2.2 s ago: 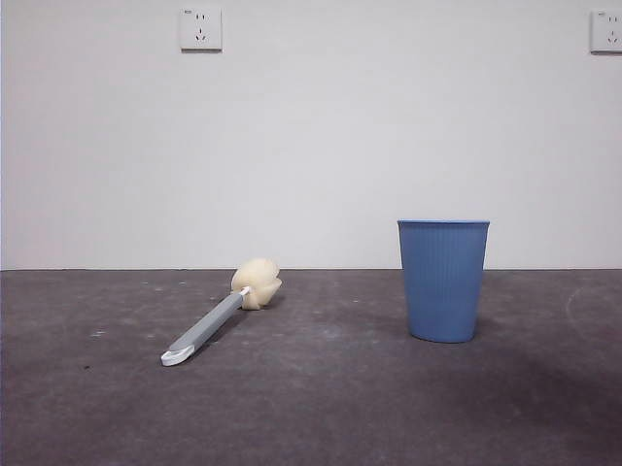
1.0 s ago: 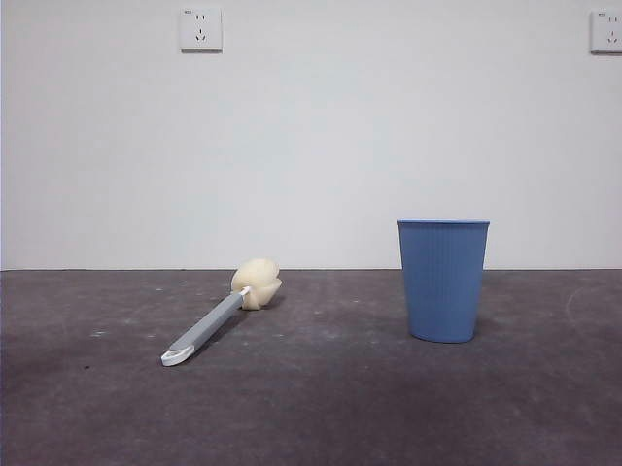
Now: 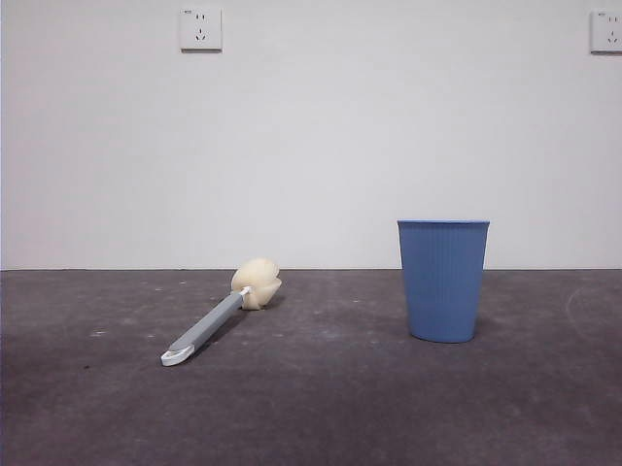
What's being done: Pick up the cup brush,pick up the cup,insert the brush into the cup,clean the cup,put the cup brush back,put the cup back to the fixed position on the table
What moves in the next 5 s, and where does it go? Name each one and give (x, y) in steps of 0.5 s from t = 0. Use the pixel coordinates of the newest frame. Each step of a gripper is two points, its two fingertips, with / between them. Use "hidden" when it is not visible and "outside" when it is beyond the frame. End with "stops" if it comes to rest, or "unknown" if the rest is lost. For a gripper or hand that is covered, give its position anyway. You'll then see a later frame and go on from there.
grey-handled sponge cup brush: (225, 310) (225, 310) (225, 310) (225, 310) (225, 310) (225, 310) (216, 238) (200, 138) (169, 96) (148, 93) (146, 95)
left gripper: outside outside (16, 109)/(91, 54) (131, 252)/(221, 246) (150, 324)/(227, 329) (160, 338)/(217, 344) (146, 263)/(188, 270) (122, 154)/(147, 163) (80, 113)/(102, 118) (50, 109)/(70, 110) (45, 111)/(65, 112)
right gripper: outside outside outside outside outside outside outside outside (472, 157)/(560, 210) (403, 286)/(493, 303) (399, 287)/(481, 300)

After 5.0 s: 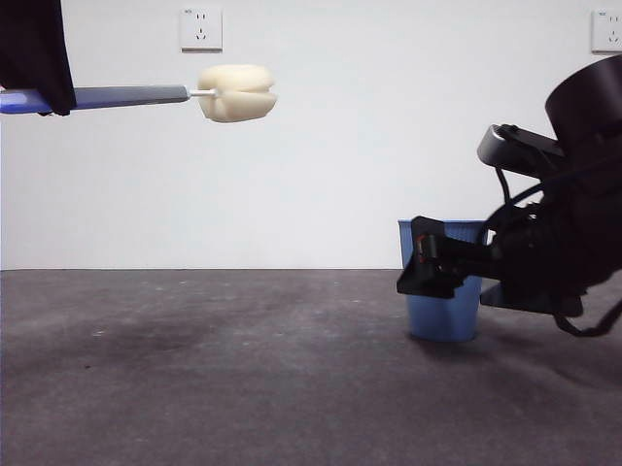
grey-handled sponge cup brush: (146, 95) (146, 95) (157, 103) (184, 127) (230, 188) (253, 221) (248, 234) (240, 226) (244, 225) (226, 229) (172, 191)
blue ribbed plastic cup: (442, 279) (444, 274) (441, 232) (488, 210) (525, 206) (470, 236) (449, 255) (454, 251) (445, 245) (470, 229) (523, 114)
left gripper: (45, 111)/(65, 112) (46, 111)/(66, 112) (31, 115)/(48, 119) (5, 128)/(8, 131) (21, 180)/(10, 187) (89, 213)/(76, 219) (72, 217)/(64, 224) (59, 209)/(52, 215) (88, 216)/(77, 223) (29, 220)/(19, 227) (27, 199)/(40, 205)
right gripper: (398, 287)/(481, 300) (401, 280)/(472, 291) (401, 249)/(475, 246) (476, 256)/(508, 236) (544, 266)/(538, 242) (501, 302)/(485, 269) (482, 321)/(463, 284) (483, 315)/(465, 280) (470, 311)/(456, 276) (483, 294)/(477, 262) (499, 160)/(537, 142)

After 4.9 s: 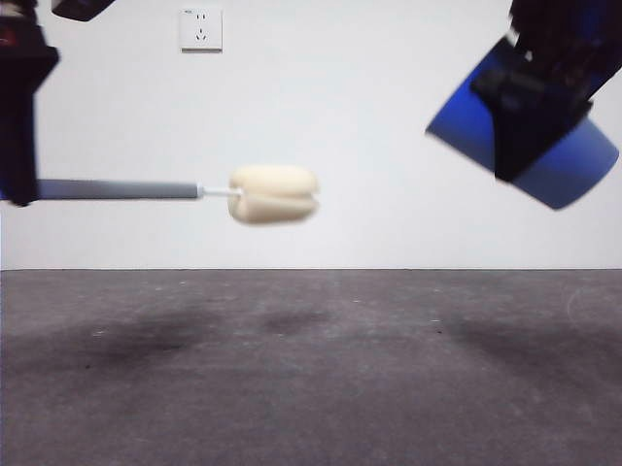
grey-handled sponge cup brush: (168, 192) (198, 187) (230, 305) (232, 311) stops
blue ribbed plastic cup: (523, 128) (522, 17) (508, 12) (489, 17) (460, 102) (430, 228) (422, 271) (428, 276) (423, 278) stops
left gripper: (12, 198)/(22, 204) (138, 211)/(166, 216) (183, 336)/(208, 343) (164, 335)/(218, 334) (107, 210)/(176, 196) (39, 26)/(107, 0) (37, 27)/(107, 0) (36, 28)/(106, 0) (26, 34)/(89, 3) (31, 37)/(85, 0) (41, 21)/(73, 0)
right gripper: (503, 180)/(535, 160) (466, 21)/(554, 15) (451, 11)/(544, 12) (433, 16)/(529, 22) (410, 108)/(496, 115) (390, 242)/(460, 247) (383, 286)/(453, 287) (399, 324)/(477, 323) (439, 247)/(528, 255) (554, 36)/(620, 45) (605, 34)/(620, 56)

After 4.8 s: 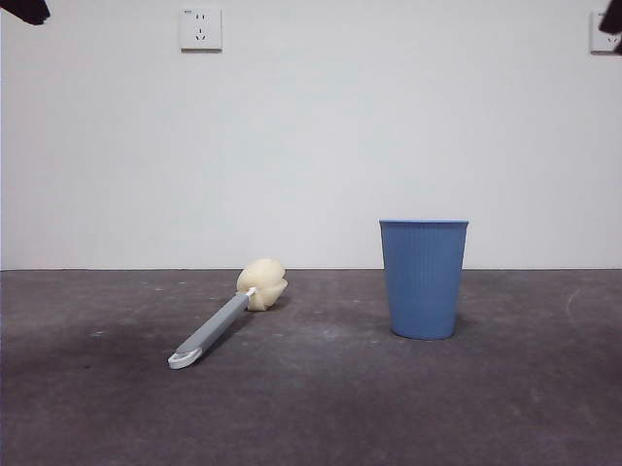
right gripper: (603, 29)/(620, 50) (607, 41)/(620, 63) (607, 41)/(620, 63) (607, 41)/(620, 63) (607, 41)/(620, 63) (607, 41)/(620, 63) (607, 40)/(620, 63) (603, 32)/(620, 54) outside outside outside

